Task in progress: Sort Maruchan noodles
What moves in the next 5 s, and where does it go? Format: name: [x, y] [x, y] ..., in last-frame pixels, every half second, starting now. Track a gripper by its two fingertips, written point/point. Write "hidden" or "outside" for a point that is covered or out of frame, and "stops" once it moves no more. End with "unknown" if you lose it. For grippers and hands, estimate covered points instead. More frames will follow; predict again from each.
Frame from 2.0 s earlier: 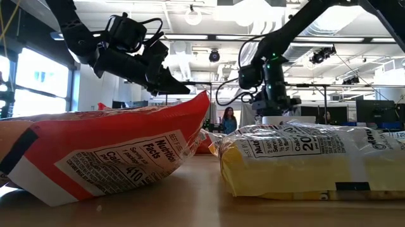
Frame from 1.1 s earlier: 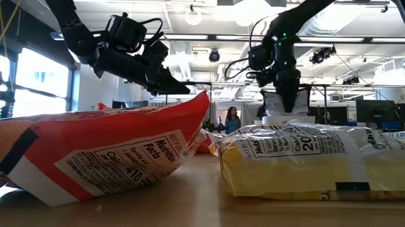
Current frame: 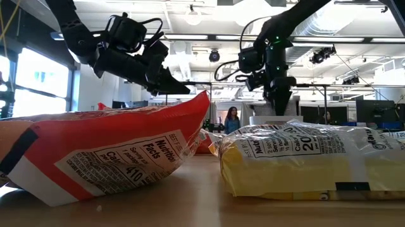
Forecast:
robot's left gripper: [190, 92]/[190, 92] [190, 92]/[190, 92] [190, 92]/[190, 92] [190, 92]/[190, 92] [191, 90]/[191, 90] [193, 90]/[194, 90] [199, 121]/[200, 124] [200, 135]/[201, 140] [200, 138]/[200, 141] [191, 138]/[191, 138] [181, 135]/[181, 137]
robot's right gripper: [279, 120]/[277, 120] [282, 116]/[282, 119] [278, 95]/[278, 98] [298, 119]/[298, 119] [299, 128]/[299, 128] [297, 116]/[299, 116] [302, 80]/[306, 84] [303, 73]/[306, 77] stops

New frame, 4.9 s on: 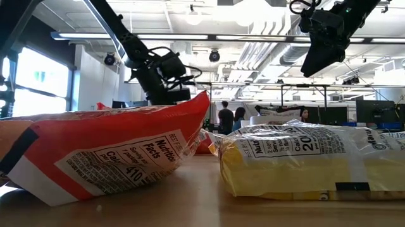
black and white Maruchan noodle packet: hidden hidden hidden hidden hidden hidden hidden [205, 115] [208, 94] [200, 96] [220, 69]
robot's left gripper: [182, 135]/[181, 136] [182, 134]/[180, 138] [189, 123]/[188, 125] [186, 120]/[185, 121] [186, 138]/[183, 142] [186, 143]/[186, 143] [193, 121]/[193, 121] [197, 103]/[197, 103] [201, 82]/[201, 82] [186, 71]/[186, 71] [207, 50]/[207, 50]
robot's right gripper: [302, 72]/[304, 76] [301, 72]/[304, 76] [301, 71]/[304, 75] [297, 68]/[300, 73] [296, 68]/[299, 72] [296, 68]/[299, 72] [264, 74]/[268, 79] [236, 89]/[242, 94] [237, 80]/[241, 82] [238, 68]/[241, 74] [231, 53]/[235, 61]

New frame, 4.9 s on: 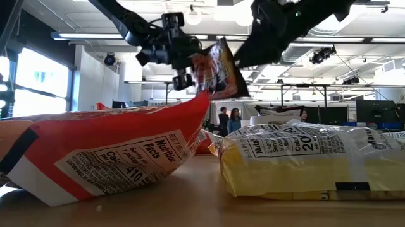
black and white Maruchan noodle packet: [218, 71] [226, 59] [228, 49] [228, 43] [226, 38] [230, 34] [233, 31] [232, 27] [233, 30] [217, 51] [192, 79]
robot's left gripper: [203, 54]/[203, 54] [216, 39]/[216, 38] [219, 31]/[219, 31] [220, 24]/[220, 24] [217, 21]/[217, 20] [200, 16]/[197, 11] [203, 49]/[204, 53] [204, 33]/[207, 40] [209, 31]/[209, 31] [208, 53]/[208, 53] [192, 82]/[192, 82]
robot's right gripper: [232, 58]/[236, 66] [232, 49]/[241, 53] [234, 43]/[244, 42] [229, 42]/[240, 41] [225, 43]/[231, 45] [234, 35]/[236, 37] [239, 29]/[240, 35] [238, 21]/[238, 28] [237, 20]/[237, 28] [246, 50]/[251, 64] [259, 66]/[266, 76]

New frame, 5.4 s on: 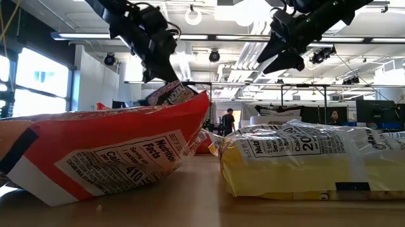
black and white Maruchan noodle packet: [171, 102] [187, 81] [210, 54] [220, 50] [179, 103] [165, 116] [170, 106] [185, 97] [189, 93] [193, 90] [211, 82]
robot's left gripper: [176, 83]/[177, 83] [184, 69]/[184, 69] [205, 37]/[205, 37] [216, 33]/[216, 33] [187, 87]/[187, 87] [160, 94]/[160, 94] [166, 76]/[166, 76] [180, 68]/[180, 68] [185, 64]/[185, 64] [189, 63]/[189, 63] [182, 49]/[183, 45]
robot's right gripper: [257, 62]/[263, 72] [245, 62]/[250, 73] [230, 41]/[236, 48] [221, 57]/[230, 51] [231, 66]/[235, 69] [221, 72]/[225, 80] [203, 70]/[211, 83] [198, 69]/[209, 79] [191, 78]/[199, 84] [182, 91]/[190, 97] [193, 76]/[197, 79]

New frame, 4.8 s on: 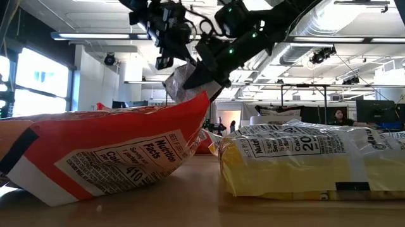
black and white Maruchan noodle packet: [194, 86] [237, 76] [261, 88] [267, 105] [271, 109] [271, 115] [272, 121] [273, 127] [272, 128] [271, 127] [275, 118]
robot's left gripper: [187, 60]/[188, 58] [183, 37]/[183, 32] [180, 59]/[180, 54] stops
robot's right gripper: [185, 87]/[189, 90] [228, 69]/[230, 70] [264, 99]/[262, 99] [273, 108]/[271, 109] [275, 115]/[273, 116] [274, 115]/[271, 116] [273, 115]/[270, 116] [270, 116]/[269, 117] [271, 129]/[270, 128] [268, 120]/[268, 120] [276, 112]/[276, 112]

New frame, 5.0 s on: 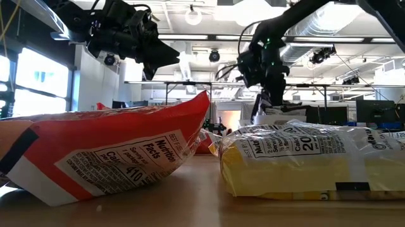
black and white Maruchan noodle packet: [284, 125] [290, 124] [293, 124] [293, 124] [294, 124] [294, 124] [295, 124] [293, 123] [294, 123] [297, 123] [301, 122]
black and white Maruchan noodle packet: [275, 118] [277, 122] [277, 125] [276, 128] [275, 129] [275, 129] [275, 129] [275, 113] [278, 109] [282, 115] [284, 121]
white box: [280, 135] [285, 134] [287, 134] [288, 134] [288, 134] [288, 134] [289, 134] [287, 134] [287, 134] [290, 134] [293, 134]
robot's left gripper: [180, 60]/[180, 56] [180, 60]/[180, 56] [180, 60]/[180, 56] [176, 68]/[175, 65] [175, 67]/[175, 67] [175, 67]/[175, 66] [177, 66]/[177, 65] [178, 65]/[178, 64] [178, 65]/[178, 64] [179, 69]/[179, 69] [179, 69]/[179, 69]
robot's right gripper: [276, 112]/[276, 112] [280, 122]/[280, 122] [284, 119]/[284, 122] [271, 121]/[271, 121] [272, 108]/[272, 109] [274, 119]/[276, 121] [273, 133]/[275, 133] [269, 106]/[269, 106] [280, 108]/[280, 108] [287, 118]/[287, 118] [287, 121]/[285, 122]

